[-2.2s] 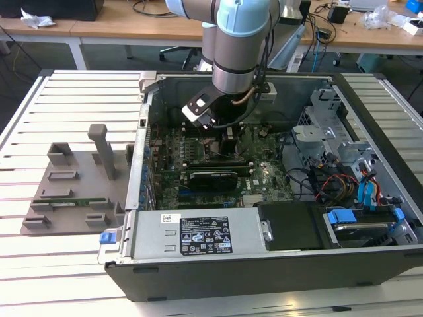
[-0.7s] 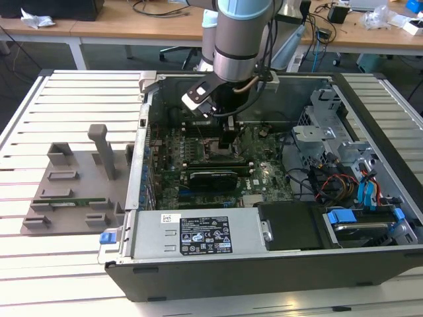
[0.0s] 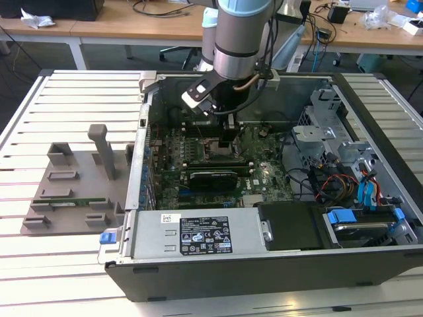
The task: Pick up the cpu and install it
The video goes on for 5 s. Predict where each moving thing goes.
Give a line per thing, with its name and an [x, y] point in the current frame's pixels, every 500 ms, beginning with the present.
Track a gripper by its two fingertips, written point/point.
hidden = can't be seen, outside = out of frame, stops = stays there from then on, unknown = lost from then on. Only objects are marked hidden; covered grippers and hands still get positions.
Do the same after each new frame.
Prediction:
gripper: [223, 147]/[221, 135] [223, 146]/[221, 134] [223, 145]/[221, 133] [223, 143]/[221, 132] [224, 142]/[222, 130] [224, 141]/[222, 129] [224, 138]/[222, 127] [224, 138]/[222, 126] [224, 137]/[222, 128] [223, 133]/[223, 132] [226, 132]/[226, 132]

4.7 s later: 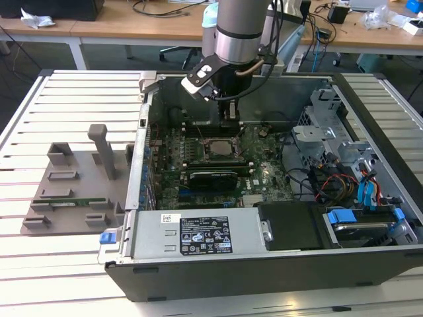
gripper: [223, 133]/[223, 132] [228, 132]/[228, 132] [230, 128]/[230, 128] [231, 121]/[231, 121] [233, 112]/[233, 112] [234, 102]/[234, 102] [235, 97]/[235, 97] [236, 92]/[236, 91] [236, 88]/[236, 88] [237, 81]/[237, 81] [238, 78]/[238, 78]

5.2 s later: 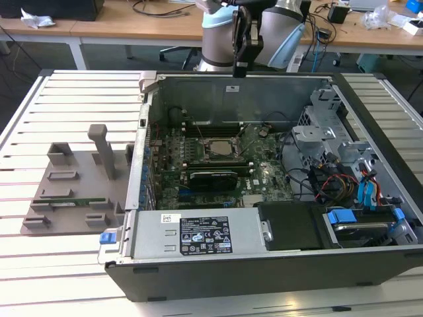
gripper: [238, 79]/[238, 78] [244, 83]/[244, 83] [248, 88]/[248, 88] [250, 92]/[250, 92] [252, 96]/[252, 95] [254, 101]/[254, 100] [255, 105]/[255, 105] [257, 109]/[257, 109] [258, 115]/[258, 115] [260, 118]/[260, 118] [261, 122]/[261, 122]

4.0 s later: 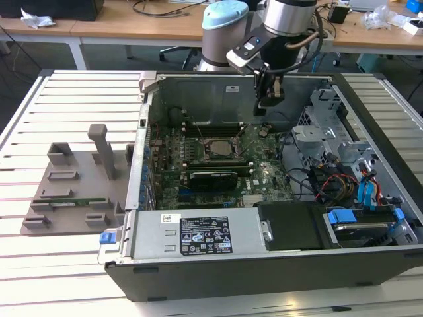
gripper: [258, 115]/[258, 115] [260, 118]/[260, 118] [261, 122]/[261, 122] [262, 126]/[262, 126] [261, 131]/[261, 131] [261, 132]/[261, 131] [259, 132]/[259, 132] [257, 133]/[257, 132] [256, 134]/[256, 133] [257, 135]/[256, 133] [249, 135]/[249, 133]

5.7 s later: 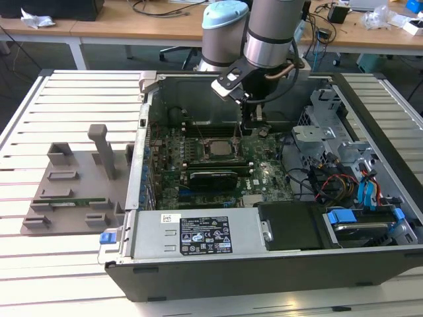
metal CPU socket retention bracket: [236, 137] [235, 137] [229, 141] [221, 148] stops
gripper: [245, 135]/[245, 133] [244, 135]/[244, 133] [244, 135]/[243, 133] [243, 135]/[242, 133] [242, 135]/[241, 133] [241, 135]/[240, 133] [240, 136]/[239, 133] [239, 136]/[239, 133] [234, 138]/[233, 136] [223, 142]/[223, 139] [217, 145]/[216, 143]

